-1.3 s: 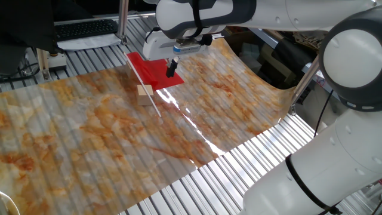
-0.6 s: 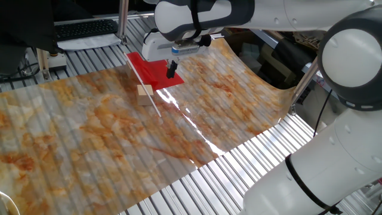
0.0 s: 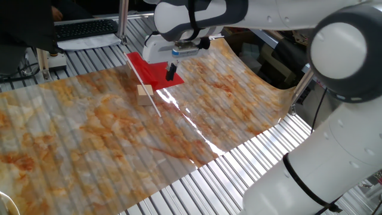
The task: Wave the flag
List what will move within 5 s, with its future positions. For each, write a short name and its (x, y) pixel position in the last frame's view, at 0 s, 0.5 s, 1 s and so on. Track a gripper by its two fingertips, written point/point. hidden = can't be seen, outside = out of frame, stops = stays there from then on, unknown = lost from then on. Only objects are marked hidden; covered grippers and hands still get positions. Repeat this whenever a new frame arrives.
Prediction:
gripper: (169, 80)/(169, 80) (168, 85)/(168, 85) (167, 86)/(167, 86) (164, 91)/(164, 91) (163, 93)/(163, 93) (162, 93)/(162, 93) (162, 93)/(162, 93) (159, 94)/(159, 94) (159, 94)/(159, 94) (154, 97)/(154, 97) (153, 98)/(153, 98)

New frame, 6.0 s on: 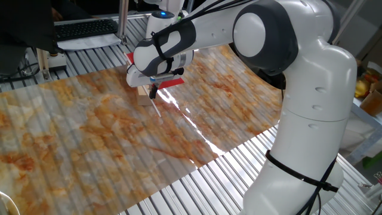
gripper: (152, 98)/(152, 98) (152, 98)/(152, 98) (152, 98)/(152, 98) (152, 98)/(152, 98) (152, 98)/(152, 98) (161, 98)/(142, 103) (161, 99)/(142, 104) (160, 101)/(142, 106) stops

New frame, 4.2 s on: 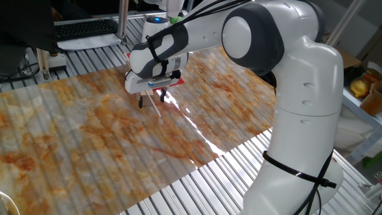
red flag on white stick: (153, 74) (153, 74) (153, 74) (153, 74) (152, 75) (152, 75) (152, 74) (153, 72) (155, 67) (157, 63) (159, 55)
gripper: (160, 102)/(142, 107) (160, 102)/(142, 107) (160, 102)/(142, 107) (160, 102)/(142, 107) (160, 102)/(142, 107) (160, 102)/(142, 107) (157, 103)/(146, 106) (152, 98)/(152, 98) (156, 86)/(155, 86) (162, 76)/(161, 76) (169, 65)/(168, 66)

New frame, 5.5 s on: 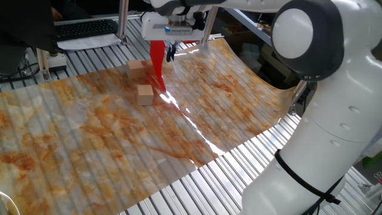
red flag on white stick: (159, 50) (161, 45) (167, 43) (169, 42) (170, 43) (163, 42) (157, 44) (152, 48) (146, 53) (144, 54) (147, 49)
gripper: (170, 61)/(170, 61) (176, 58)/(175, 58) (180, 56)/(180, 56) (183, 55)/(183, 55) (183, 55)/(183, 55) (175, 53)/(175, 53) (174, 55)/(173, 55) (163, 61)/(162, 61) (147, 74)/(146, 74) (149, 70)/(149, 70) (157, 67)/(156, 67)

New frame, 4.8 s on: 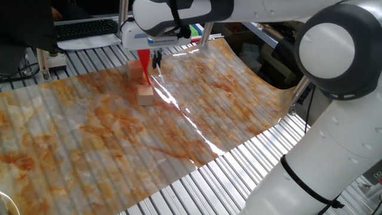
red flag on white stick: (145, 51) (149, 47) (152, 44) (154, 42) (156, 39) (157, 39) (157, 43) (156, 46) (154, 50) (149, 55) (148, 56)
gripper: (157, 67)/(156, 67) (159, 66)/(159, 66) (170, 61)/(169, 61) (179, 57)/(178, 58) (180, 58)/(180, 58) (180, 60)/(179, 60) (178, 63)/(177, 63) (177, 66)/(176, 66) (167, 72)/(166, 72) (155, 78)/(155, 78) (157, 76)/(157, 76)

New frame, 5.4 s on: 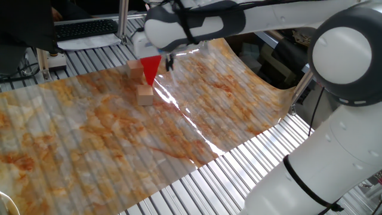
red flag on white stick: (152, 51) (156, 46) (164, 45) (161, 50) (159, 57) (152, 68) (148, 77) (150, 72) (152, 68) (156, 62) (159, 57)
gripper: (171, 69)/(170, 69) (182, 63)/(182, 63) (192, 60)/(192, 60) (186, 66)/(185, 66) (176, 72)/(175, 72) (164, 85)/(164, 85) (157, 96)/(156, 96) (161, 87)/(160, 87) (170, 79)/(169, 79) (180, 74)/(180, 74) (193, 68)/(192, 69)

